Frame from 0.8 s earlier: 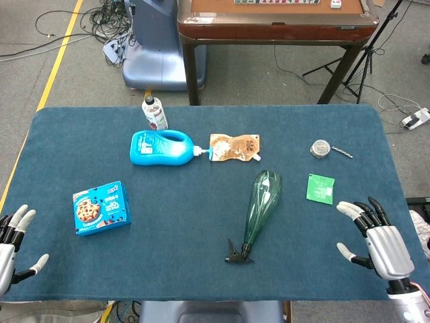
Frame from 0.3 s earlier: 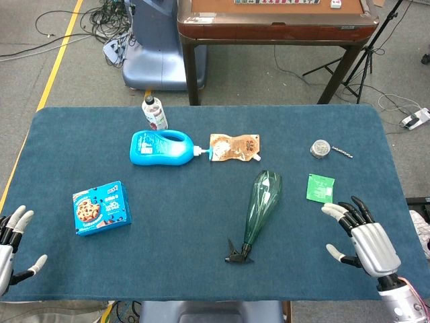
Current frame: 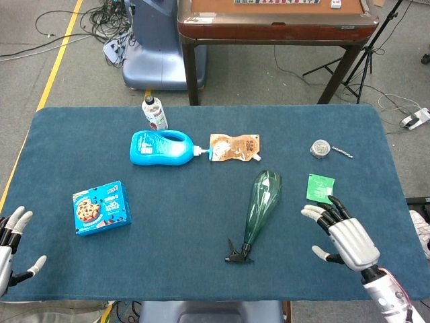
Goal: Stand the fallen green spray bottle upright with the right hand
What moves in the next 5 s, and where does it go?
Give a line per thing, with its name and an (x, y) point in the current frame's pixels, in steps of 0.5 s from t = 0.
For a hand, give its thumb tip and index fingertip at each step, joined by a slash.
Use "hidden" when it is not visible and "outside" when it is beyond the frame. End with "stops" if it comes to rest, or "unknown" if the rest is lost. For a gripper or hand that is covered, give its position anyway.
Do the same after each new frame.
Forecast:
green spray bottle: (259, 211) (259, 211) (259, 211) (259, 210) (255, 208) (252, 202) (252, 201) (252, 200) (246, 198) (244, 192) (251, 190)
left robot hand: (45, 257)/(32, 213) (42, 259)/(27, 215) (40, 260)/(25, 216) (38, 261)/(22, 217) (35, 262)/(19, 218) (34, 263)/(17, 219) (33, 263)/(16, 219) (32, 264)/(15, 221) (31, 264)/(13, 221) (33, 263)/(16, 220) (35, 264)/(19, 221)
right robot hand: (313, 248)/(302, 211) (282, 246)/(258, 213) (272, 245)/(246, 215) (263, 244)/(234, 216) (247, 236)/(219, 209) (233, 224)/(208, 194) (232, 221)/(212, 194) (233, 220)/(217, 198) (227, 217)/(214, 194) (230, 205)/(224, 184) (244, 195)/(245, 174)

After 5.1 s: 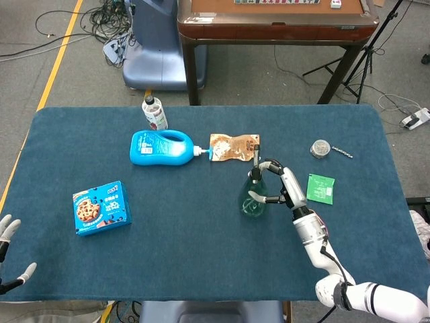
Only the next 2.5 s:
right robot hand: (249, 192)/(251, 172) (254, 199)/(252, 172) (259, 203)/(260, 162) (261, 206)/(264, 161) (278, 211)/(282, 164) (313, 216)/(318, 173)

